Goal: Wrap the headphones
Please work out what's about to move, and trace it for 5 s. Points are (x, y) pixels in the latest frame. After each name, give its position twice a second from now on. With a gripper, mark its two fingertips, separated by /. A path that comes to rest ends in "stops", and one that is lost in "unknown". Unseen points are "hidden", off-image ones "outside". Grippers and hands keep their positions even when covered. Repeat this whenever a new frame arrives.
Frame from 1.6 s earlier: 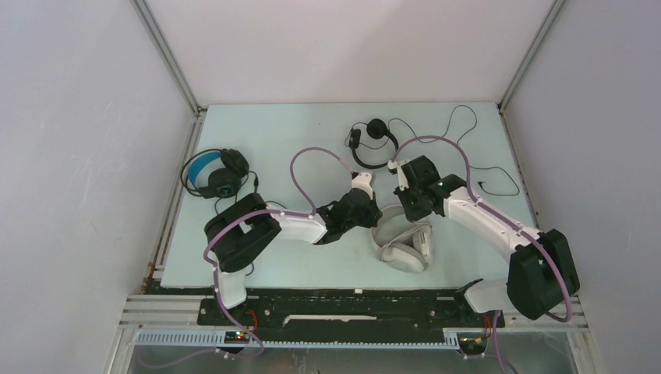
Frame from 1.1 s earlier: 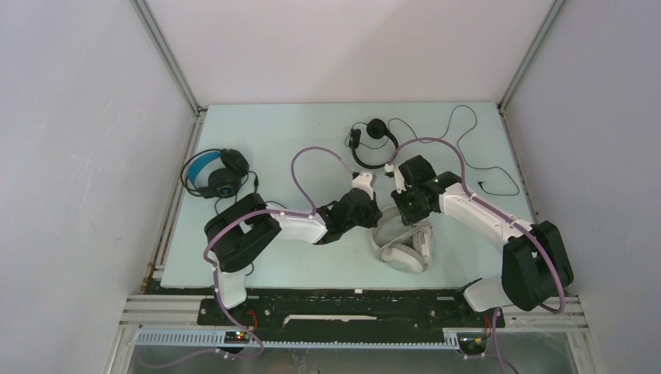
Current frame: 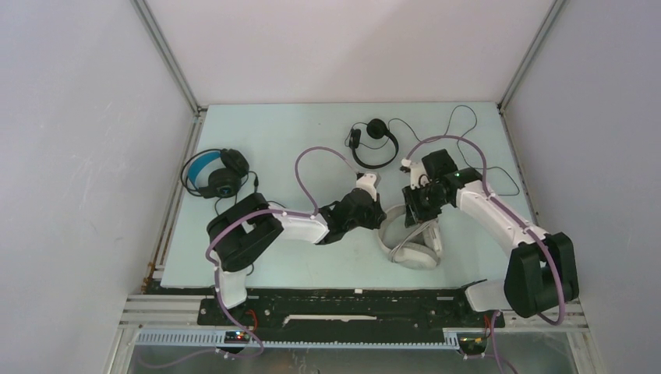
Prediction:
black headphones with thin cable: (373, 143) (373, 143) (373, 143) (373, 143) (373, 143) (373, 143) (371, 146) (376, 137) (363, 138) (345, 166) (342, 189)
robot's left gripper: (385, 215)/(385, 215) (390, 216)/(390, 216) (394, 211)/(400, 213) (391, 210)/(402, 213) (374, 200)/(398, 206) (314, 190)/(341, 193) (288, 210)/(313, 214) (286, 207)/(311, 210) (277, 153)/(302, 152) (284, 159)/(309, 168) (288, 144)/(311, 145)
robot's right gripper: (406, 225)/(411, 224) (412, 208)/(417, 207) (421, 202)/(426, 202) (423, 202)/(428, 202) (413, 180)/(424, 180) (385, 140)/(400, 146) (389, 160)/(402, 166) (406, 149)/(406, 149) (396, 119)/(396, 119) (362, 139)/(362, 139) (360, 161)/(360, 161)

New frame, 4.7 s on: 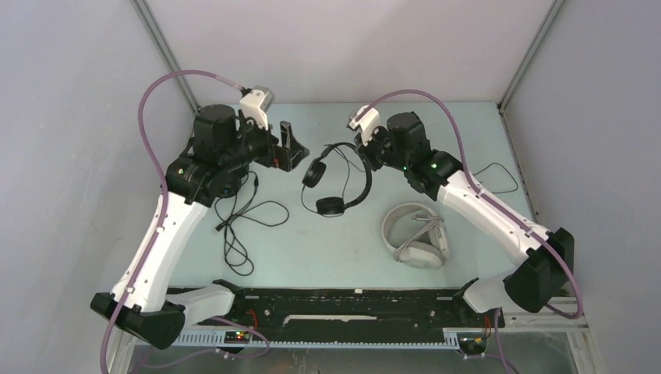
black headphones with thin cable: (337, 180) (347, 198) (348, 200) (356, 185) (357, 165) (346, 174) (340, 188) (340, 192) (337, 198) (343, 199) (346, 204)
robot's left gripper: (281, 141)/(307, 151) (308, 174)/(323, 160) (336, 170)/(341, 156) (319, 143)/(319, 143) (274, 179)/(287, 173) (277, 171)/(300, 172) (300, 152)/(316, 167) (313, 144)/(323, 179) (299, 146)/(314, 183) (296, 150)/(310, 188) (305, 147)/(317, 178)
robot's right gripper: (356, 149)/(356, 149) (363, 164)/(363, 164) (363, 165)/(363, 165) (377, 158)/(377, 158) (387, 148)/(387, 148) (376, 152)/(376, 152) (356, 148)/(356, 148) (347, 146)/(347, 146) (346, 151)/(346, 151) stops

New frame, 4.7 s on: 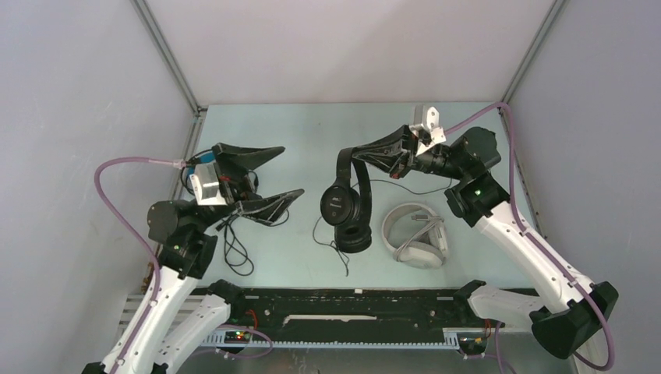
black headphones with thin cable: (347, 202) (344, 205) (341, 206) (338, 205) (331, 174) (300, 147) (281, 131) (287, 137) (297, 157) (312, 194) (324, 228)
robot's left gripper: (287, 149)/(304, 185) (330, 153)/(337, 181) (349, 152)/(350, 180) (356, 162)/(356, 166) (314, 142)/(314, 142) (249, 124)/(249, 124) (250, 131)/(250, 131) (256, 124)/(256, 124) (285, 141)/(285, 141) (316, 186)/(316, 186) (308, 199)/(308, 199)
robot's right gripper: (352, 150)/(352, 150) (344, 154)/(344, 154) (341, 152)/(341, 152) (338, 151)/(338, 151) (352, 144)/(366, 118) (341, 179)/(351, 152) (325, 193)/(334, 164) (333, 196)/(334, 195) (342, 160)/(342, 160) (334, 154)/(334, 154) (341, 162)/(341, 162)

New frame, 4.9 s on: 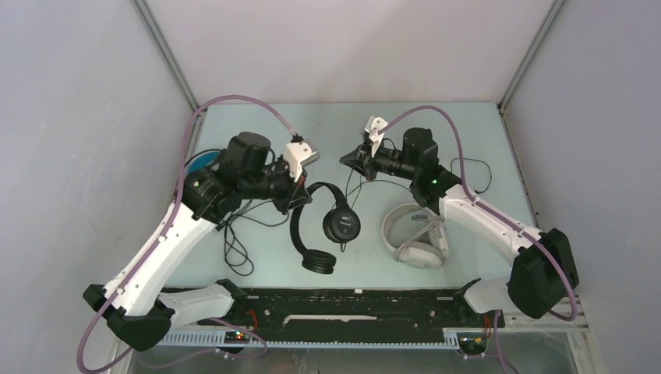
black headphones with thin cable: (325, 227) (317, 228) (308, 213) (297, 193) (294, 173) (293, 156) (285, 146) (279, 139) (277, 135) (279, 132) (279, 130)
robot's left gripper: (312, 199)/(312, 199) (298, 203)/(298, 203) (282, 195)/(282, 195) (268, 180)/(268, 180) (259, 171)/(259, 171) (257, 154)/(257, 154) (255, 154)/(255, 154) (249, 151)/(249, 151) (248, 151)/(248, 151) (245, 143)/(245, 143) (247, 145)/(247, 145)
robot's right gripper: (340, 160)/(340, 160) (336, 172)/(336, 172) (326, 177)/(326, 177) (313, 182)/(313, 182) (304, 175)/(304, 175) (301, 163)/(301, 163) (297, 152)/(297, 152) (297, 155)/(297, 155) (292, 171)/(292, 171) (306, 188)/(308, 185) (292, 200)/(296, 181)

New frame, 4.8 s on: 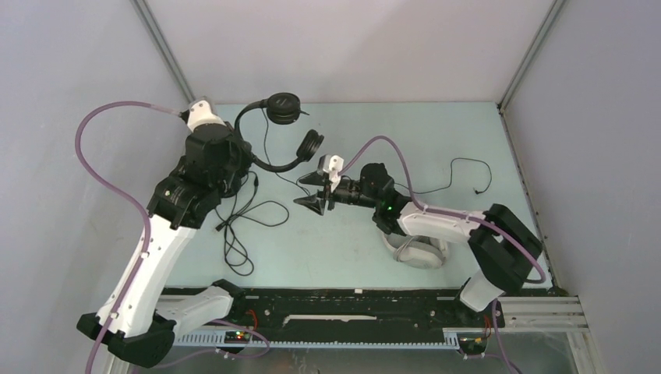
black headphones with thin cable: (280, 131) (277, 127) (273, 125) (269, 130) (286, 162) (302, 191) (303, 197) (298, 187) (297, 172) (296, 153) (297, 145)
robot's left gripper: (248, 144)/(248, 144) (243, 139)/(243, 139) (236, 134)/(236, 134) (232, 138)/(232, 138) (266, 172)/(266, 172) (278, 173)/(278, 173) (279, 175)/(279, 175) (272, 163)/(272, 163) (267, 163)/(267, 163) (264, 155)/(264, 155) (266, 148)/(266, 148)
robot's right gripper: (294, 198)/(299, 181) (286, 205)/(289, 185) (293, 190)/(293, 190) (313, 169)/(313, 169) (338, 155)/(338, 155) (332, 165)/(332, 165) (331, 186)/(331, 186) (319, 182)/(319, 182) (298, 183)/(298, 183) (304, 197)/(304, 196) (310, 202)/(312, 198)

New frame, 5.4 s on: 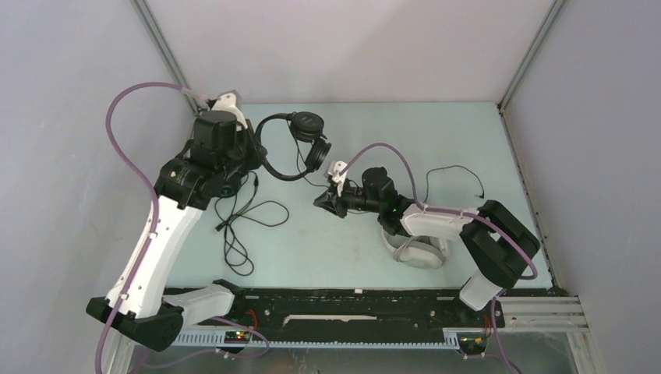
black headphones with thin cable: (295, 145) (284, 139) (280, 126) (291, 155) (295, 179) (298, 199) (295, 197) (293, 175) (293, 153) stops
robot's left gripper: (264, 150)/(264, 150) (253, 142)/(253, 142) (252, 124)/(252, 124) (266, 157)/(266, 157) (266, 167)/(266, 167) (275, 181)/(275, 181) (265, 173)/(265, 173) (260, 168)/(260, 168) (263, 159)/(263, 159) (260, 160)/(260, 160) (256, 155)/(256, 155)
robot's right gripper: (314, 202)/(314, 201) (324, 191)/(324, 191) (322, 190)/(322, 190) (338, 169)/(338, 169) (348, 162)/(348, 162) (331, 174)/(331, 174) (312, 181)/(312, 181) (287, 198)/(287, 198) (302, 205)/(303, 204) (305, 207)/(306, 204) (308, 218)/(310, 215)

